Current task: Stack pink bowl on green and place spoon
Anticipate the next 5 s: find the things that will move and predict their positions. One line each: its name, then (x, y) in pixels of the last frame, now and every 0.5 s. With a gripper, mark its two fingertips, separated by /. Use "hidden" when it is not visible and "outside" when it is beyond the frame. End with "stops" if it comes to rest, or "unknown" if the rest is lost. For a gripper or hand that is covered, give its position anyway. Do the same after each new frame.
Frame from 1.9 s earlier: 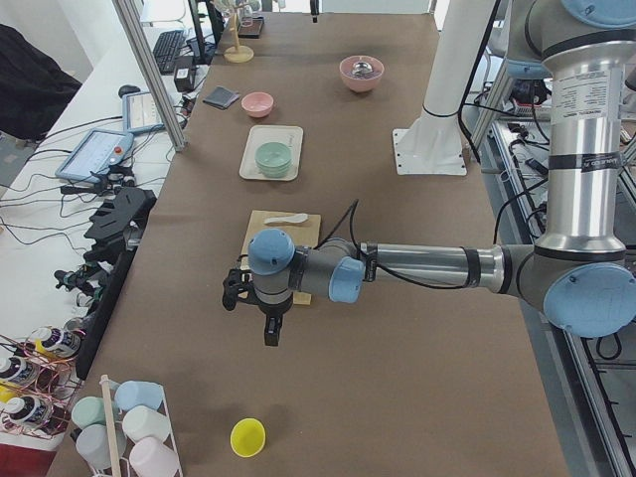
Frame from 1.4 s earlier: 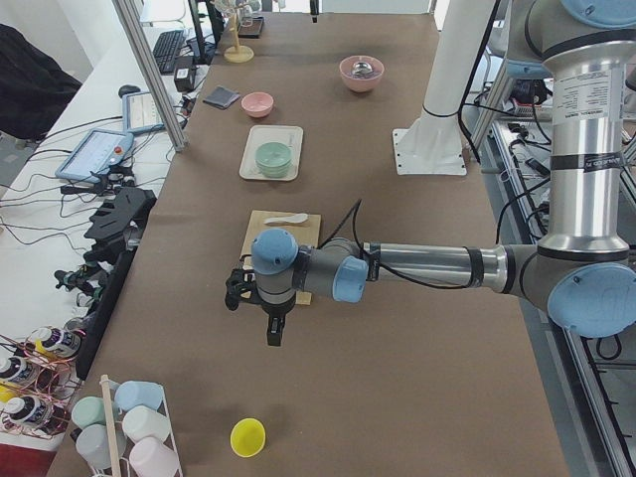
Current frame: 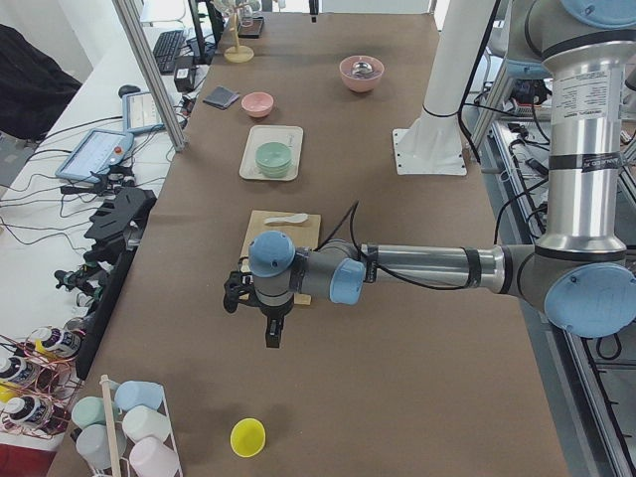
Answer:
robot's left gripper: (276, 340)/(281, 306) (276, 341)/(281, 306) (276, 341)/(281, 306) (275, 341)/(281, 307) (273, 337)/(280, 303) (265, 328)/(275, 295) (245, 314)/(259, 282) (228, 302)/(245, 272) (230, 291)/(247, 261) (232, 281)/(244, 249) (232, 266)/(242, 234)
robot's right gripper: (317, 24)/(319, 17) (317, 23)/(318, 17) (316, 23)/(318, 16) (315, 23)/(317, 16) (314, 23)/(316, 16) (310, 22)/(313, 15) (293, 22)/(296, 16) (279, 37)/(281, 31) (266, 67)/(272, 60) (264, 83)/(270, 76) (263, 94)/(269, 87)

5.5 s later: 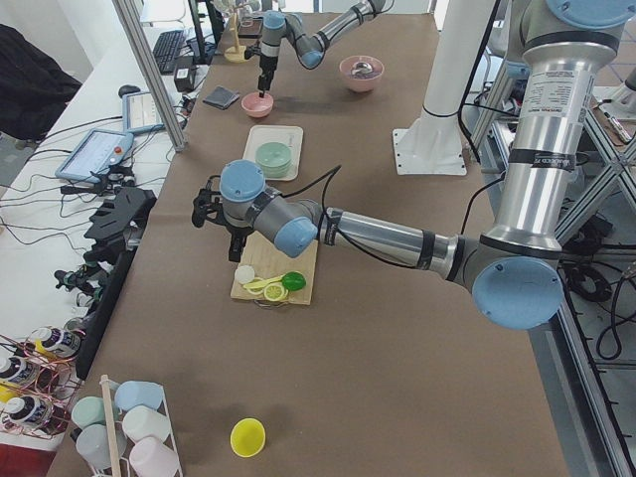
small pink bowl: (257, 104) (256, 101) (254, 98) (253, 94) (251, 90) (249, 87) stops
robot's left gripper: (237, 255)/(245, 224) (242, 245)/(248, 215) (250, 230)/(252, 201) (264, 219)/(262, 194) (276, 212)/(275, 191) (282, 216)/(282, 196) (280, 221)/(281, 202) (279, 224)/(280, 208) (280, 225)/(280, 212) stops
robot's right gripper: (263, 98)/(269, 91) (266, 99)/(267, 97) (264, 95)/(264, 95) (260, 89)/(260, 89) (258, 85)/(258, 84) stops

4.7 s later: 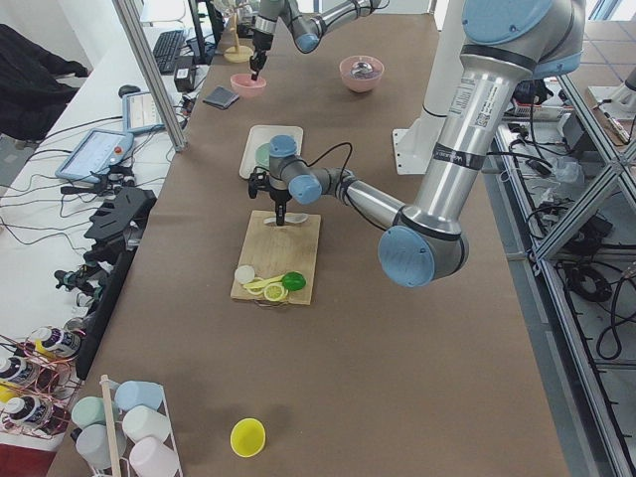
small pink bowl: (248, 85) (248, 85) (249, 86) (250, 89) (254, 98) (258, 113) (260, 127) (262, 136) (265, 139) (268, 143) (271, 146)
white spoon: (287, 219) (287, 219) (287, 218) (286, 215) (283, 205) (279, 202) (280, 207) (280, 210) stops
robot's left gripper: (280, 225)/(281, 213) (280, 226)/(281, 216) (280, 225)/(281, 218) (281, 221)/(281, 217) (276, 208)/(276, 204) (272, 206)/(272, 202) (272, 212)/(273, 208) (272, 214)/(273, 210) stops
robot's right gripper: (255, 81)/(256, 81) (255, 82)/(255, 81) (255, 82)/(256, 82) (256, 83)/(257, 83) (259, 93)/(260, 93) (263, 110)/(264, 110) (266, 125)/(266, 125) (269, 132)/(269, 131) (271, 134)/(272, 134) (277, 140)/(277, 140) (278, 141)/(279, 141)

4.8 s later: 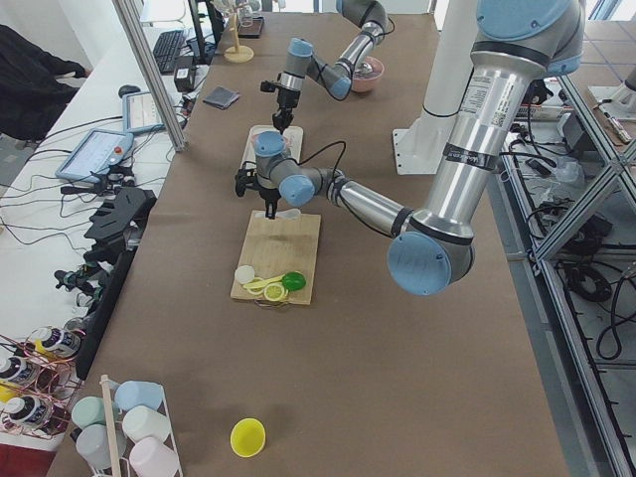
white spoon: (280, 214) (280, 214) (280, 214) (279, 207) (273, 182) (267, 157) (270, 148) (270, 144) hidden hidden hidden
robot's left gripper: (272, 218)/(273, 214) (272, 218)/(273, 214) (272, 218)/(273, 214) (272, 218)/(272, 214) (268, 202)/(268, 198) (260, 158)/(261, 154) (263, 143)/(264, 139) (262, 139)/(263, 135) (258, 142)/(261, 131) (246, 152)/(250, 129) (228, 196)/(234, 170)
robot's right gripper: (278, 141)/(278, 140) (279, 141)/(279, 141) (280, 142)/(280, 141) (278, 142)/(281, 140) (274, 134)/(282, 132) (267, 122)/(277, 121) (265, 116)/(274, 114) (265, 115)/(274, 113) (267, 111)/(276, 110) (271, 87)/(279, 86) (280, 52)/(284, 50)

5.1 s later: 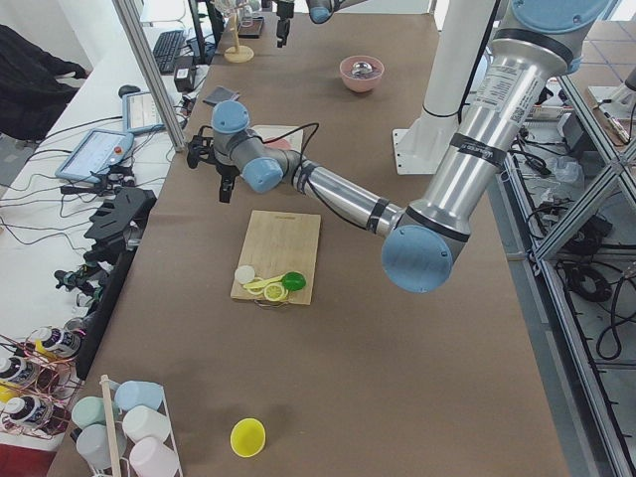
robot's left gripper: (226, 201)/(233, 176) (222, 252)/(232, 225) (231, 283)/(240, 254) (248, 328)/(257, 294) (256, 348)/(264, 312) (257, 338)/(265, 303) stops
robot's right gripper: (282, 49)/(286, 47) (300, 33)/(301, 25) (310, 16)/(310, 5) (315, 13)/(315, 4) stops

